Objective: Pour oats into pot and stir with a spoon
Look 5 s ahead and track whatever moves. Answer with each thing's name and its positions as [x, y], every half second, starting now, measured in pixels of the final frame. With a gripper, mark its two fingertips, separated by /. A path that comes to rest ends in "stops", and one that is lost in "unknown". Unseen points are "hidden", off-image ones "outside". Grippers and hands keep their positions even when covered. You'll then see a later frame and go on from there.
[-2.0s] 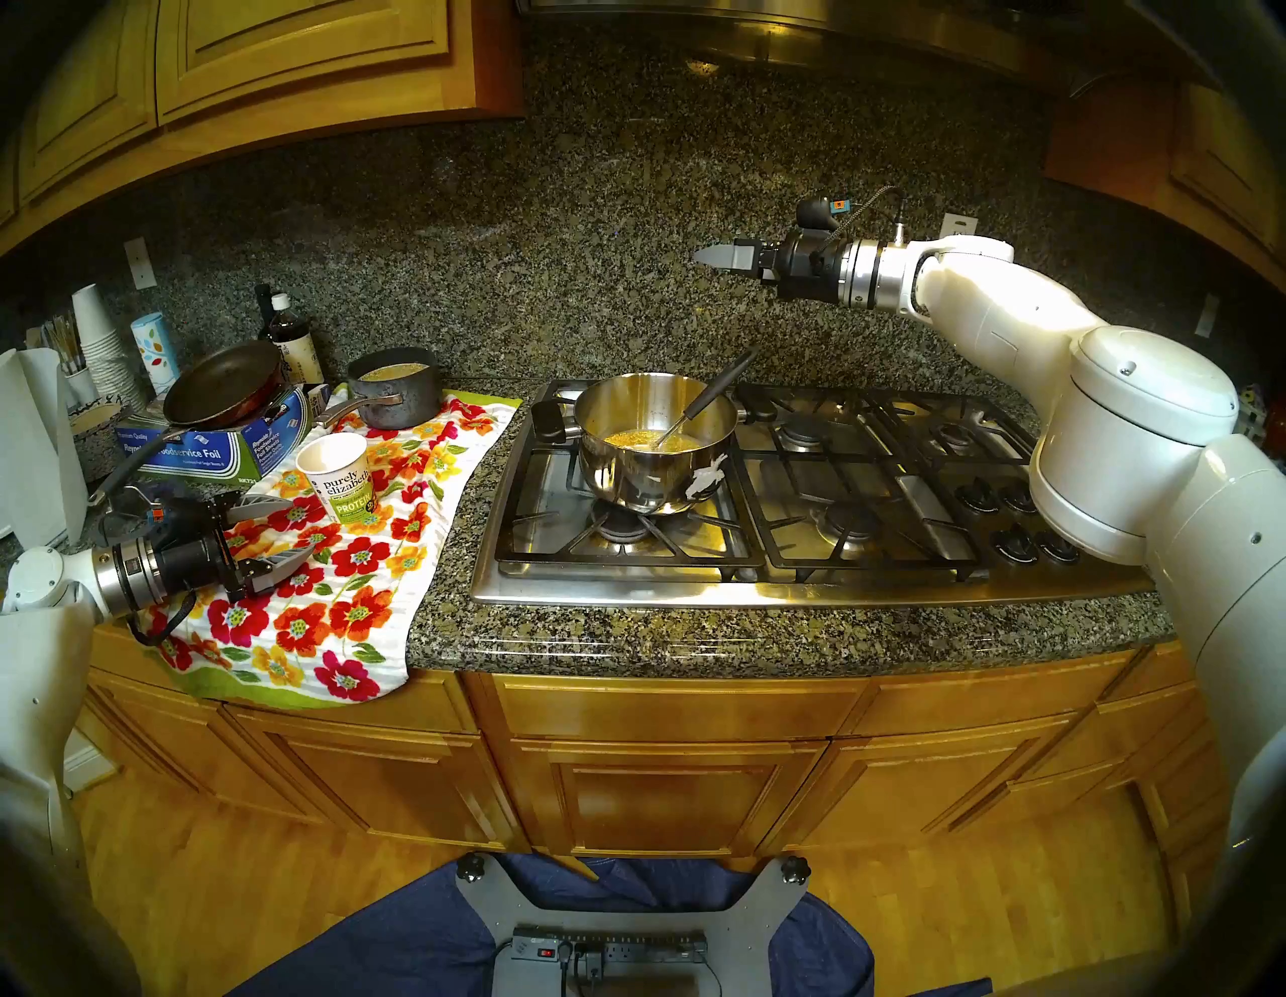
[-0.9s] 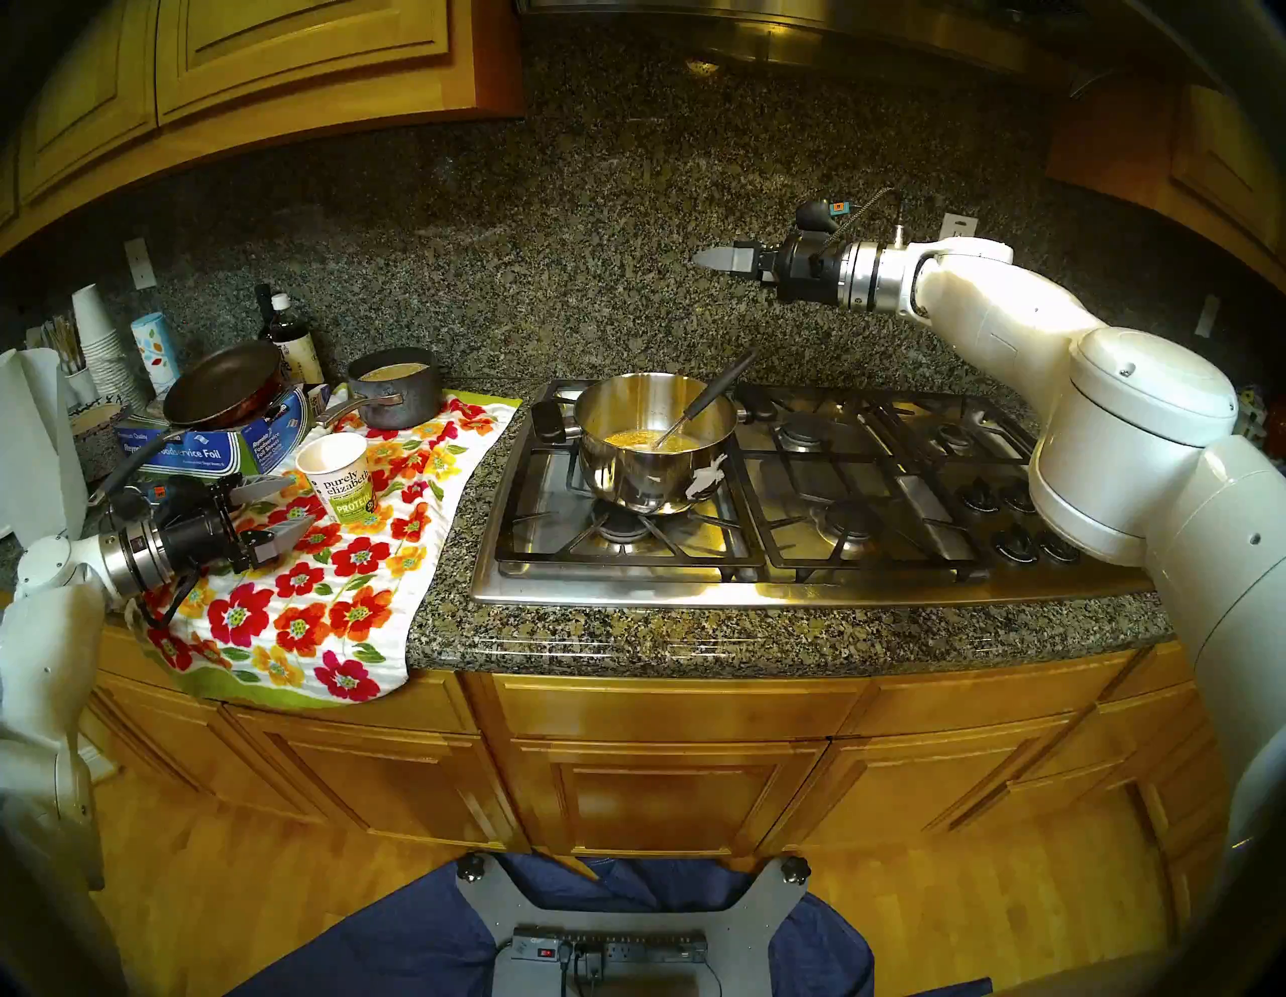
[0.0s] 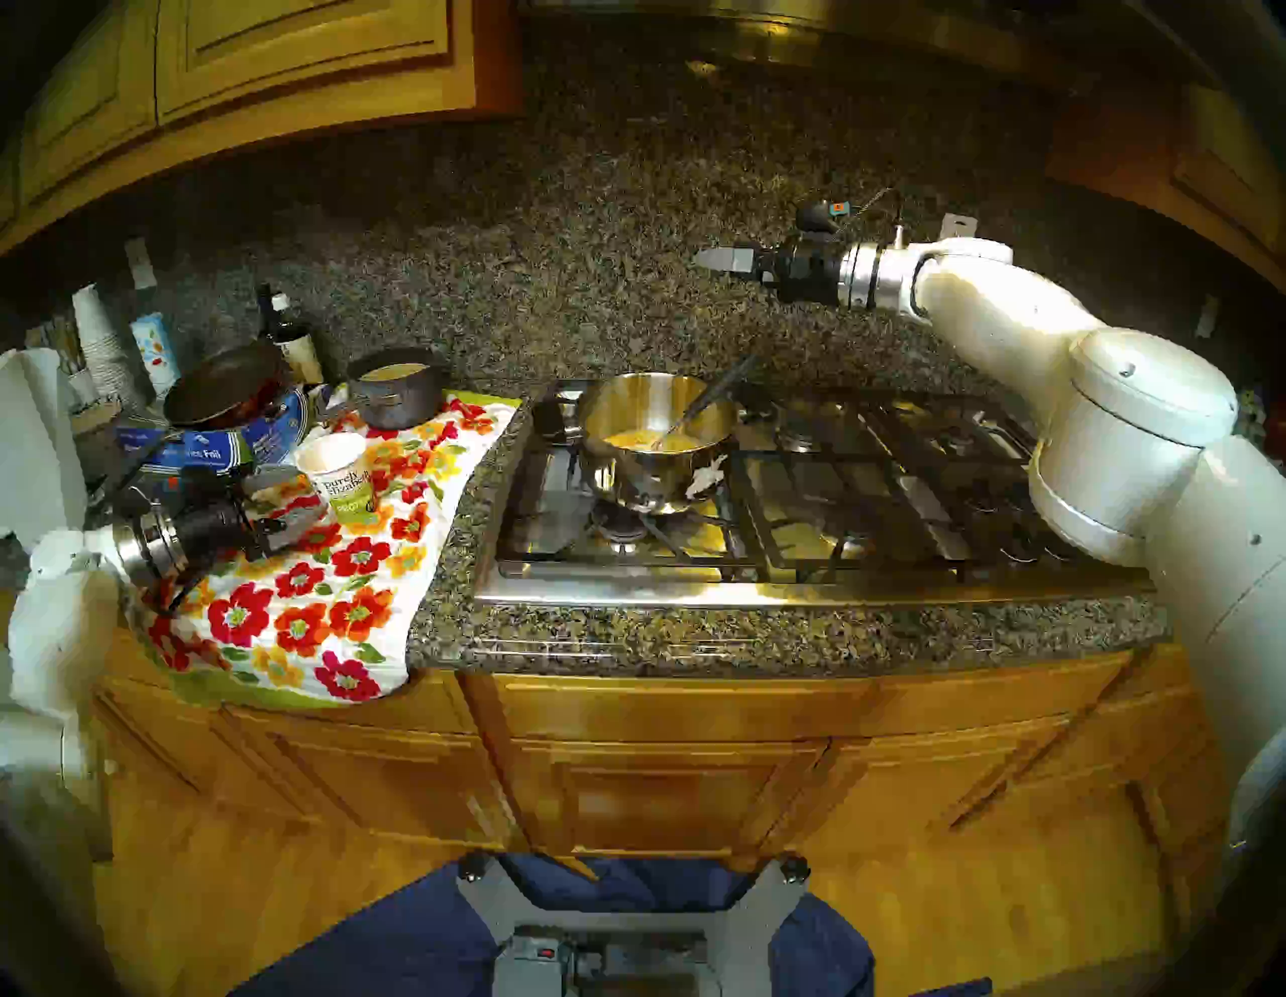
white and green paper oat cup: [338, 476] [338, 476] [344, 474] [346, 472] [348, 472] [352, 472] [356, 458] [383, 428] [419, 405] [457, 399] [490, 389]
robot's left gripper: [273, 478]/[295, 513] [280, 476]/[302, 510] [298, 469]/[317, 505] [305, 465]/[324, 502] [311, 469]/[325, 496] [313, 467]/[325, 492] [315, 450]/[326, 476] [336, 418]/[344, 449] [381, 389]/[391, 421] [420, 381]/[431, 411] [452, 369]/[464, 399]

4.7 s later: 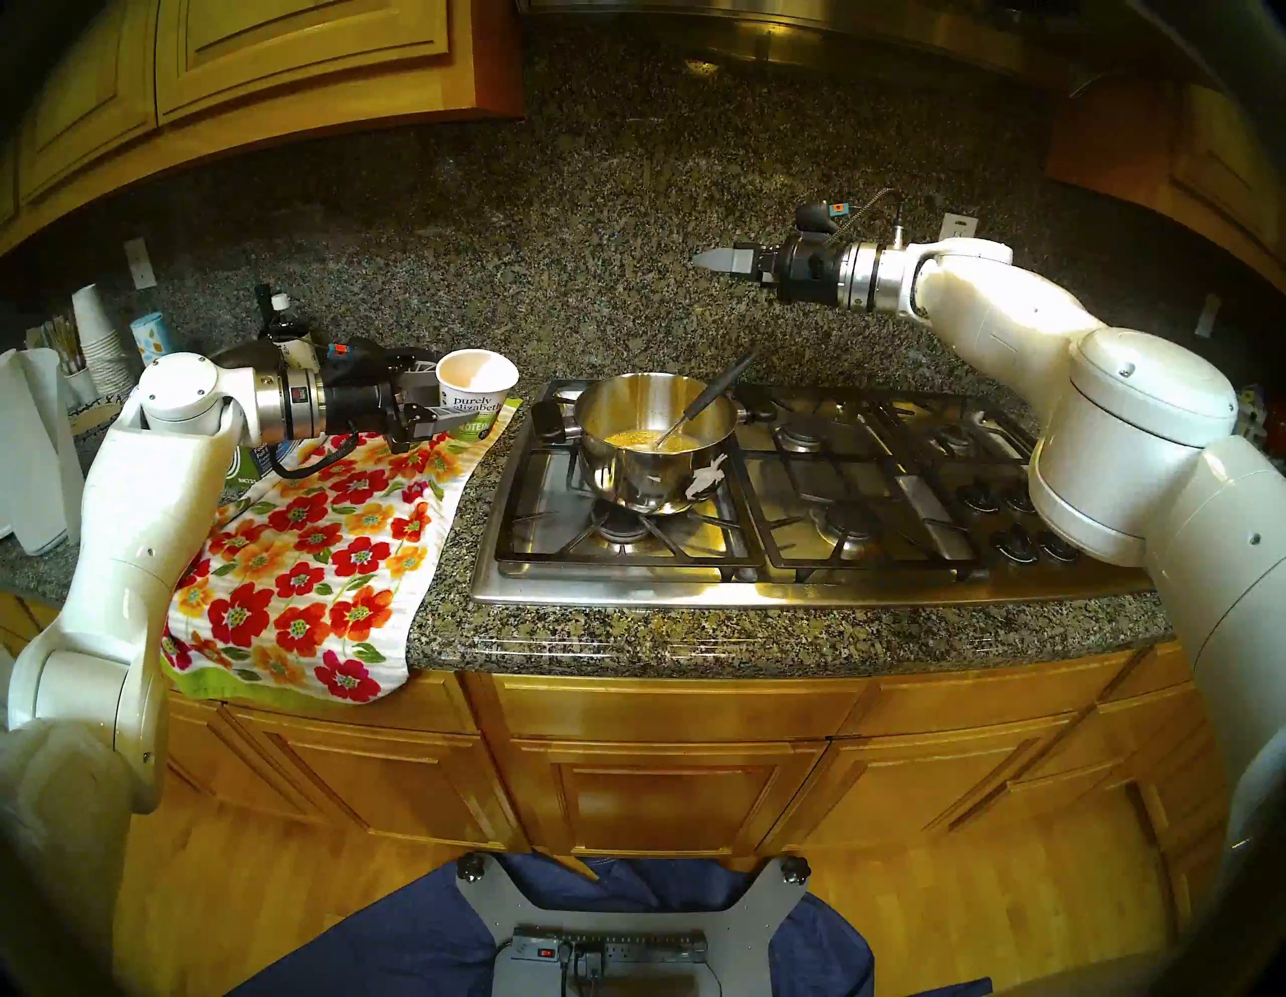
white and green paper oat cup: [472, 396] [502, 385] [532, 373] [561, 364] [576, 361] [587, 361] [588, 364] [586, 365] [590, 364] [597, 364] [600, 360]
robot's left gripper: [432, 378]/[443, 408] [463, 359]/[475, 390] [493, 348]/[503, 382] [522, 342]/[529, 380] [546, 335]/[549, 376] [571, 331]/[569, 374] [570, 333]/[566, 376] [569, 338]/[562, 380] [574, 339]/[563, 380] [581, 344]/[568, 383] [588, 342]/[571, 379]

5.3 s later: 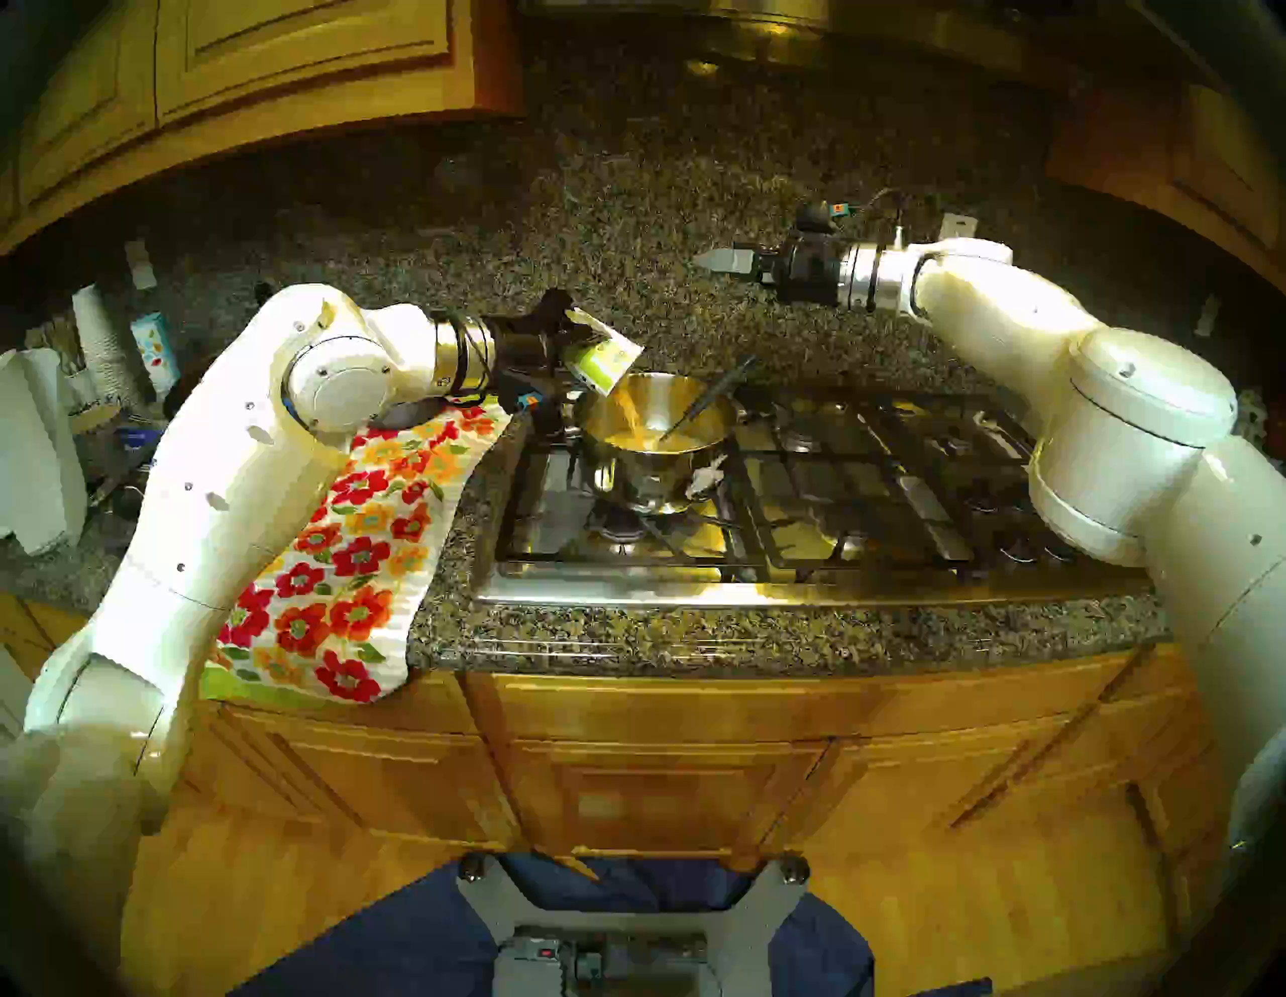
white and green paper oat cup: [599, 354] [597, 342] [598, 339] [557, 323] [503, 296] [453, 300] [408, 311] [375, 350] [349, 391] [347, 426] [345, 461]
robot's left gripper: [586, 337]/[567, 372] [584, 330]/[561, 360] [590, 330]/[568, 361] [546, 304]/[533, 344] [475, 263]/[477, 311] [405, 259]/[421, 306] [357, 299]/[376, 339] [325, 339]/[342, 376] [296, 387]/[313, 418] [298, 443]/[312, 470] [294, 473]/[307, 496]

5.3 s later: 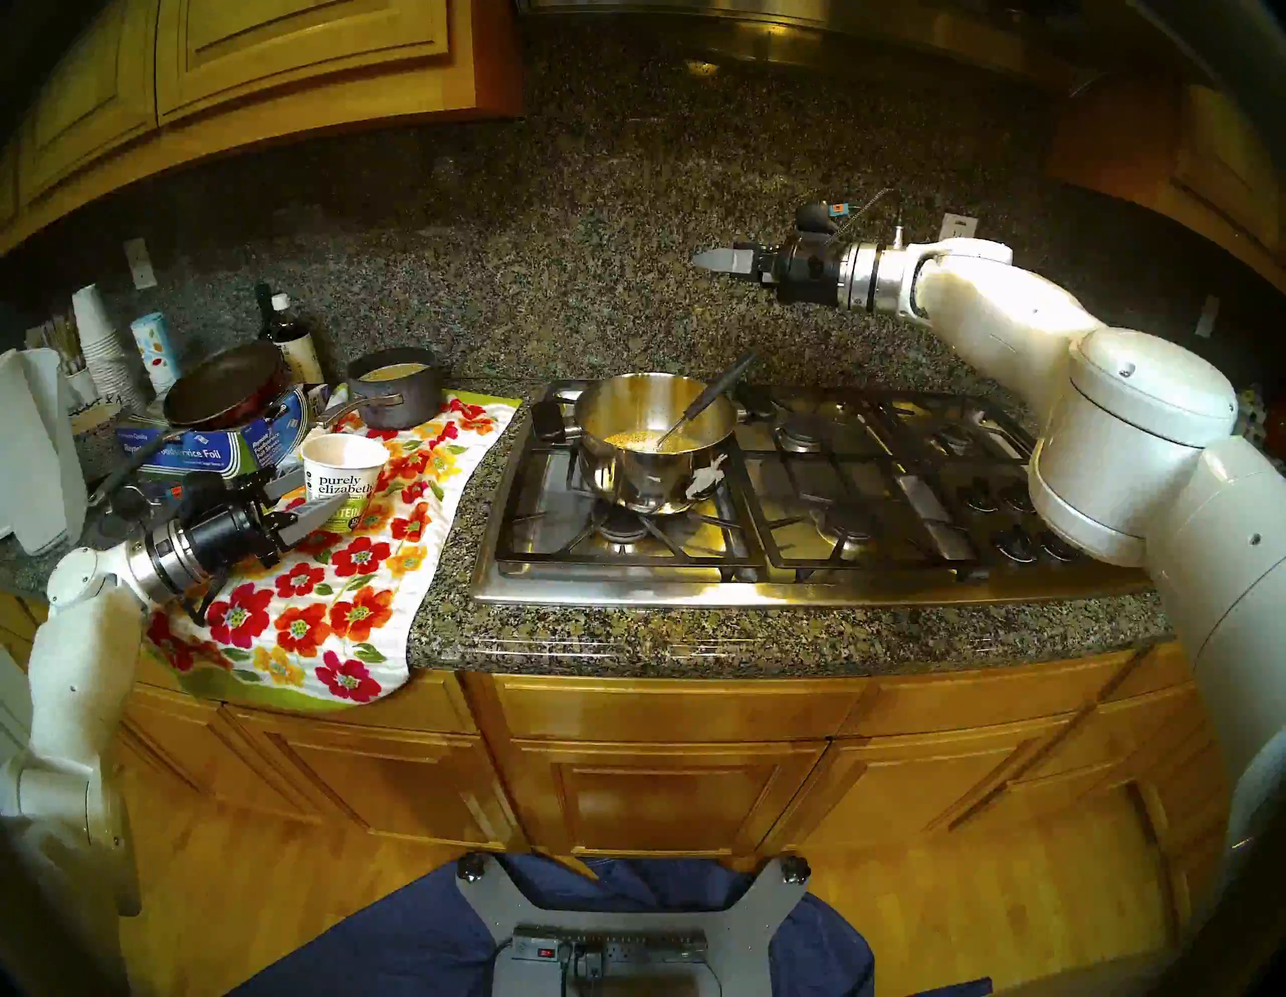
white and green paper oat cup: [344, 482] [344, 491] [352, 502] [353, 509] [336, 514] [316, 518] [303, 521] stops
robot's left gripper: [298, 479]/[310, 505] [296, 484]/[308, 512] [305, 498]/[316, 530] [314, 504]/[328, 545] [299, 517]/[316, 562] [287, 521]/[304, 564] [281, 521]/[300, 567] [277, 515]/[298, 564] [274, 521]/[293, 571] [265, 525]/[282, 577] [255, 520]/[273, 572]

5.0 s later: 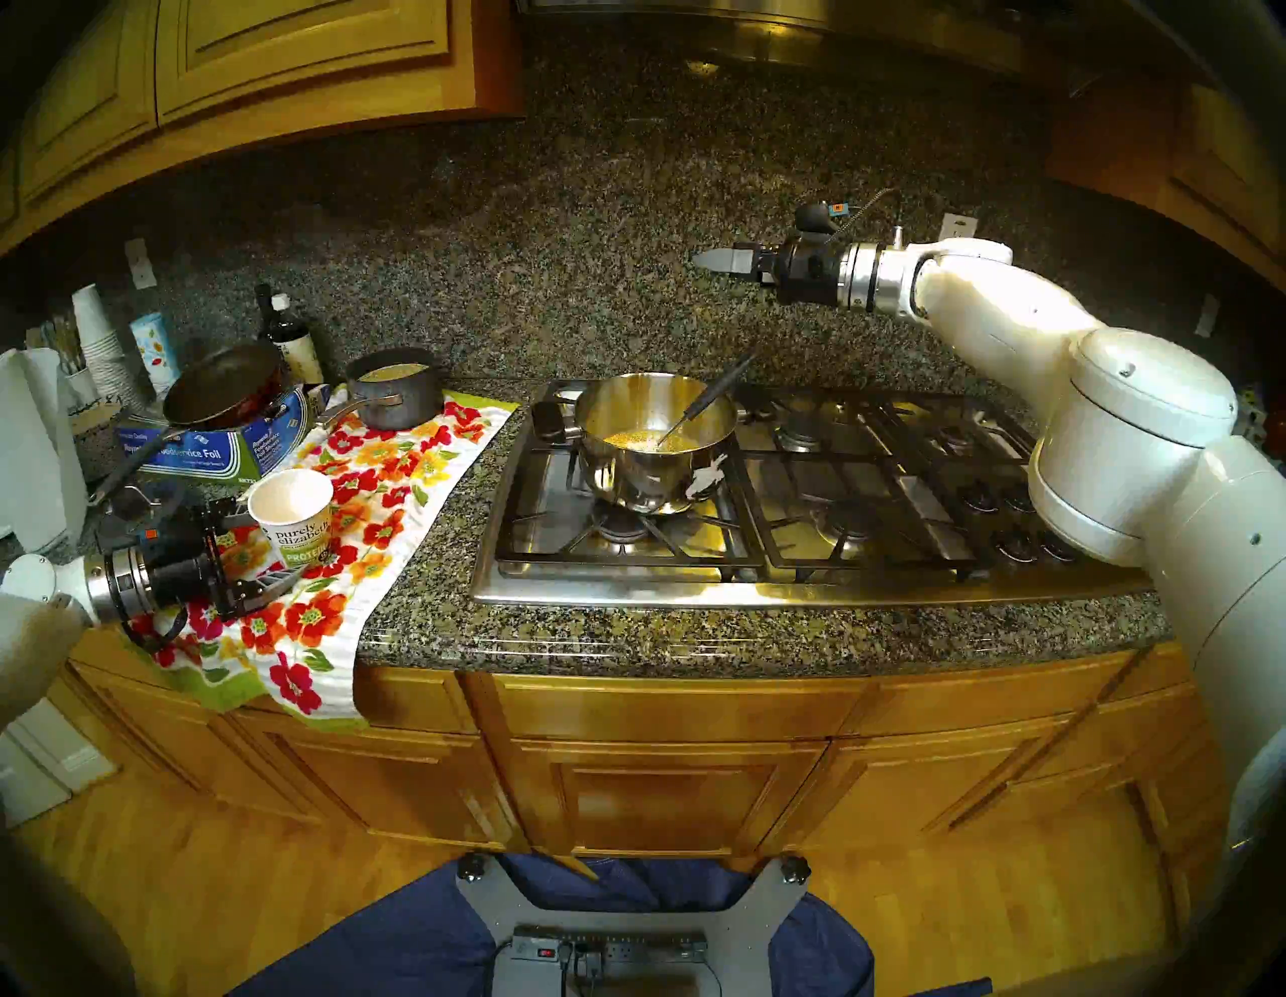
robot's left gripper: [255, 520]/[273, 572] [252, 525]/[269, 578] [243, 538]/[259, 593] [220, 531]/[239, 587] [202, 522]/[223, 577] [202, 519]/[223, 575] [200, 519]/[221, 575] [199, 521]/[219, 578] stops
robot's right gripper: [745, 268]/[727, 261] [745, 268]/[727, 261] [745, 268]/[727, 261] [745, 268]/[727, 261] [745, 268]/[727, 261] [745, 268]/[727, 261] [745, 267]/[727, 260] [746, 266]/[732, 251] [754, 284]/[746, 264] [757, 327]/[753, 309] [757, 342]/[753, 326]

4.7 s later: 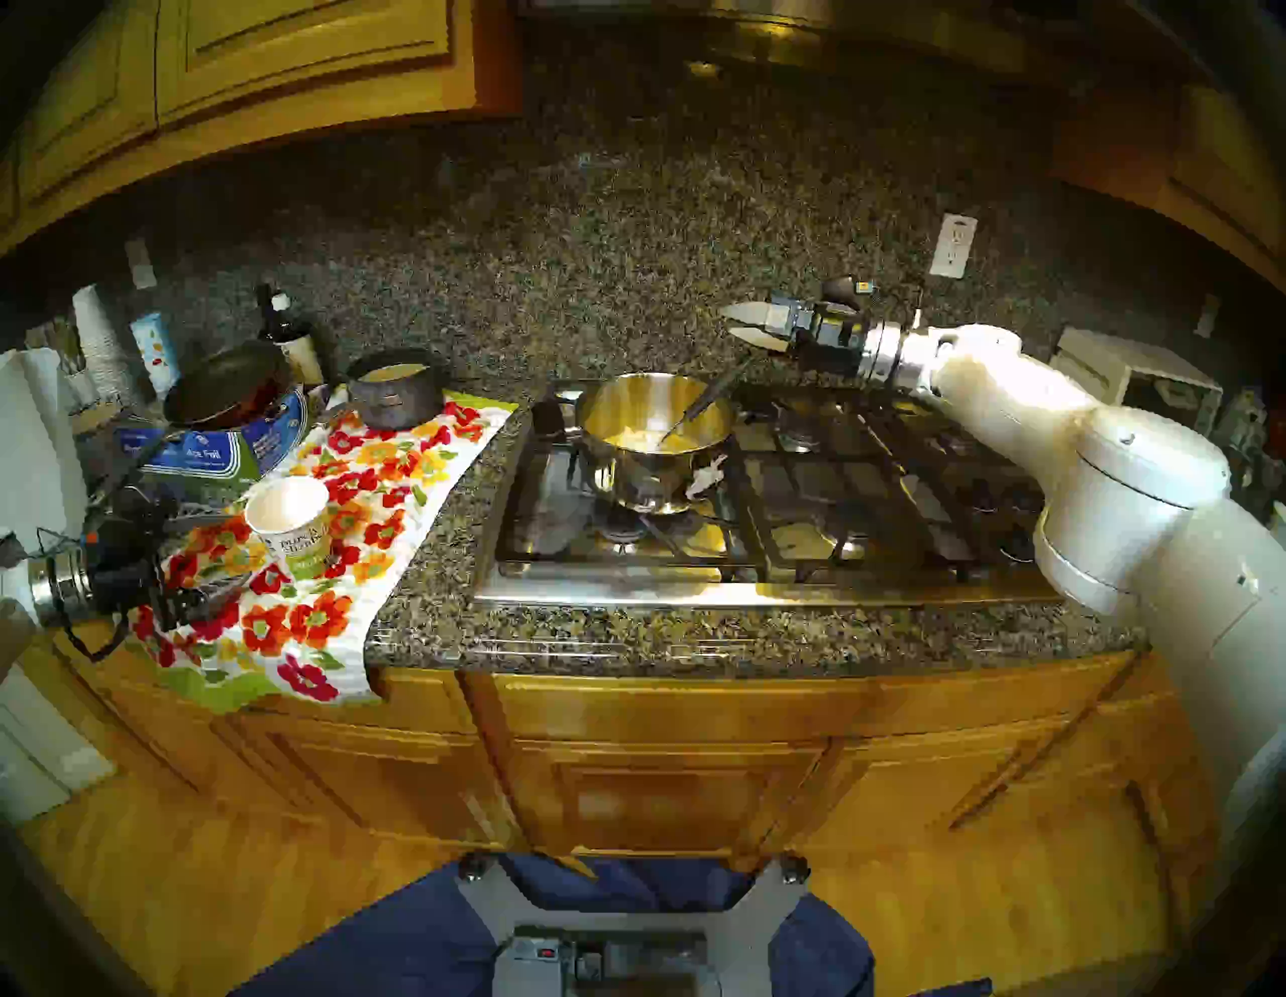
metal spoon with black handle: [701, 404] [701, 404] [701, 404] [700, 404] [695, 400] [684, 391] [673, 382] [664, 386] [654, 390] stops
robot's right gripper: [759, 334]/[755, 317] [752, 349]/[749, 333] [739, 361]/[737, 347] [727, 361]/[725, 348] [710, 357]/[706, 344] [694, 339]/[687, 323] [671, 327]/[666, 309] [657, 335]/[654, 316] [649, 350]/[643, 331] [640, 355]/[636, 344] [638, 350]/[637, 349]

